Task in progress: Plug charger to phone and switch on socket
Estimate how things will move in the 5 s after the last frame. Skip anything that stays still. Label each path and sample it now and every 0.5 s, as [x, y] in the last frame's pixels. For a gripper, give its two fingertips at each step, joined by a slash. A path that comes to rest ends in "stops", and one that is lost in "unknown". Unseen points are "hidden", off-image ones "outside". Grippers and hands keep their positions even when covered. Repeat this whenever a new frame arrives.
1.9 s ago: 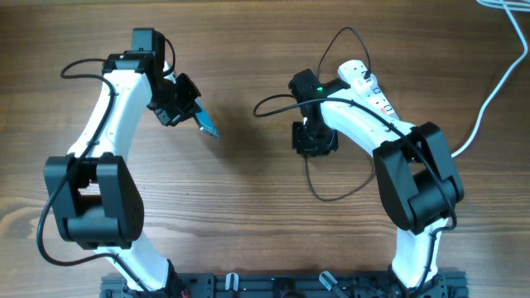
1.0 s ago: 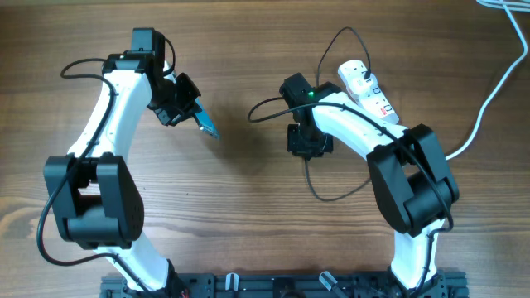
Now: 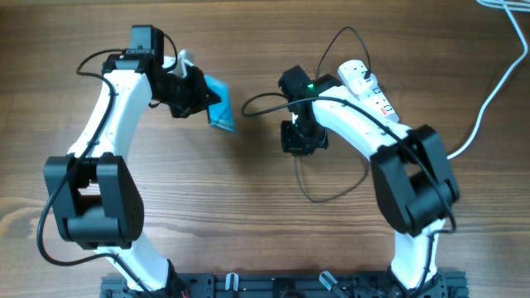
blue-screen smartphone: [219, 103] [228, 94] [238, 85] [246, 78] [249, 77] [251, 76] [252, 75] [251, 75] [249, 75] stops
black charger cable: [335, 123] [323, 121] [311, 120] [302, 119] stops
robot's left gripper: [219, 102]/[220, 101] [245, 83]/[246, 82] [245, 80]/[246, 80] [252, 76]/[253, 75] [255, 73]/[255, 72] [255, 73]/[256, 72] [256, 73]/[256, 73] [255, 74]/[255, 74] [253, 74]/[253, 74] [252, 75]/[252, 75] [249, 77]/[250, 77]
robot's right gripper: [295, 153]/[296, 153] [252, 149]/[252, 149] [244, 146]/[244, 146] [240, 139]/[241, 139] [247, 135]/[248, 135] [245, 133]/[246, 133] [246, 132]/[247, 132] [246, 131]/[247, 131] [242, 128]/[243, 128] [241, 128]/[243, 128] [238, 123]/[242, 123]

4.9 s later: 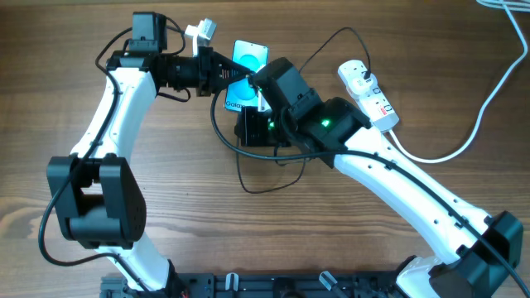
blue-screen smartphone: [246, 76] [251, 87] [260, 121] [272, 136] [269, 134] [262, 131] [256, 127] [257, 122] [249, 122] stops
black charger cable: [301, 116] [301, 119] [297, 127] [298, 128] [302, 129] [306, 131] stops
robot's left gripper: [250, 76]/[250, 75] [255, 84]/[255, 84] [257, 118]/[257, 118] [279, 135]/[279, 135] [274, 113]/[274, 113] [243, 109]/[244, 108] [260, 125]/[261, 125] [256, 118]/[257, 118] [247, 123]/[251, 122] [234, 122]/[251, 117] [214, 115]/[243, 108]
robot's right gripper: [238, 127]/[241, 127] [250, 98]/[265, 99] [336, 86]/[368, 98] [339, 96]/[372, 106] [337, 97]/[370, 108] [337, 98]/[370, 108] [337, 98]/[370, 109] [337, 98]/[370, 109] [337, 98]/[370, 109] [336, 98]/[370, 110] [346, 91]/[388, 103]

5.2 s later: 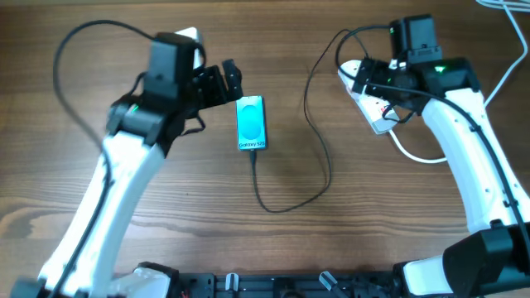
robot's left gripper: [196, 85]/[238, 75] [189, 108]/[231, 98] stops
robot's right gripper: [364, 79]/[407, 92] [390, 75]/[431, 87] [388, 85]/[427, 93] [383, 87]/[419, 96] [381, 87]/[415, 98] [379, 89]/[413, 101] [379, 90]/[413, 103] [376, 90]/[409, 104] [399, 69]/[438, 86] [393, 127]/[440, 136] [398, 154]/[446, 162]

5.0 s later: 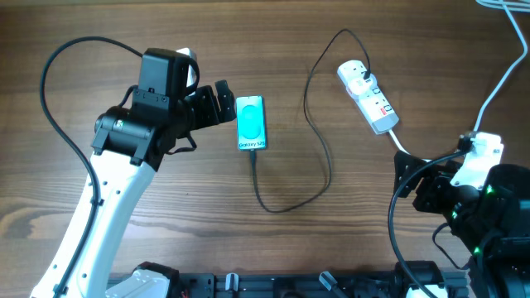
robot's left gripper: [188, 108]/[231, 98] [188, 108]/[231, 98] [188, 108]/[231, 98] [188, 108]/[231, 98] [188, 108]/[231, 98] [188, 108]/[231, 98] [186, 113]/[230, 104] [163, 156]/[204, 145] [151, 159]/[195, 160] [151, 156]/[194, 158] [144, 159]/[187, 158]
robot's right gripper: [398, 154]/[446, 162] [390, 153]/[438, 157] [374, 156]/[420, 146] [370, 157]/[415, 147] [380, 153]/[426, 150] stops

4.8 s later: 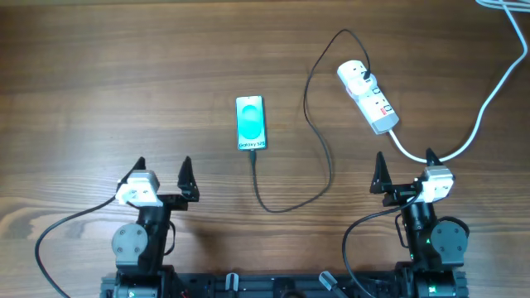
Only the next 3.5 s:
robot's left gripper: [145, 158]/[187, 158] [140, 158]/[185, 158] [126, 162]/[171, 155] stops

